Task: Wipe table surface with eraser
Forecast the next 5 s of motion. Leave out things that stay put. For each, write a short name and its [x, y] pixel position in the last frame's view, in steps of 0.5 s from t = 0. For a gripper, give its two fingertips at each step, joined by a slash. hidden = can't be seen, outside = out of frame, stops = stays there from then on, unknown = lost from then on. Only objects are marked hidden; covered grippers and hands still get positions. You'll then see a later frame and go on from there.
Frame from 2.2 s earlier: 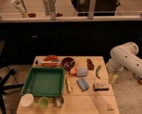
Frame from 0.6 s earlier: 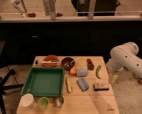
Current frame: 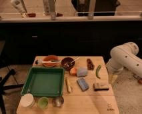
robot's right gripper: [110, 83]/[106, 67] [110, 83]/[106, 67] [110, 87]/[106, 72] [109, 89]/[106, 73] [108, 89]/[105, 74] [107, 92]/[103, 78] [106, 93]/[102, 79] [106, 93]/[103, 79] [104, 91]/[102, 81] [103, 87]/[102, 84] [103, 85]/[103, 84]

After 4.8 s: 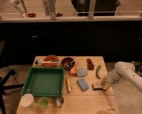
whiteboard eraser: [101, 86] [101, 86] [100, 86] [99, 87] [99, 92] [100, 96] [100, 99] [97, 97] [92, 98] [97, 100] [104, 98]
robot's right gripper: [103, 85]/[102, 84] [103, 84]/[102, 84] [102, 84]/[102, 83] [100, 85]/[100, 84] [97, 90]/[97, 89] [99, 97]/[98, 96] [103, 97]/[102, 96] [101, 94]/[101, 93] [94, 95]/[93, 94] [99, 97]/[98, 96] [106, 96]/[105, 95]

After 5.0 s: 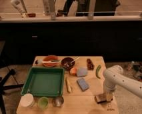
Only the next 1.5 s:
whiteboard eraser: [104, 98] [99, 94] [95, 98] [101, 101]
robot's right gripper: [106, 96]/[105, 95] [101, 92]/[101, 91] [97, 95]/[96, 94] [103, 99]/[102, 98]

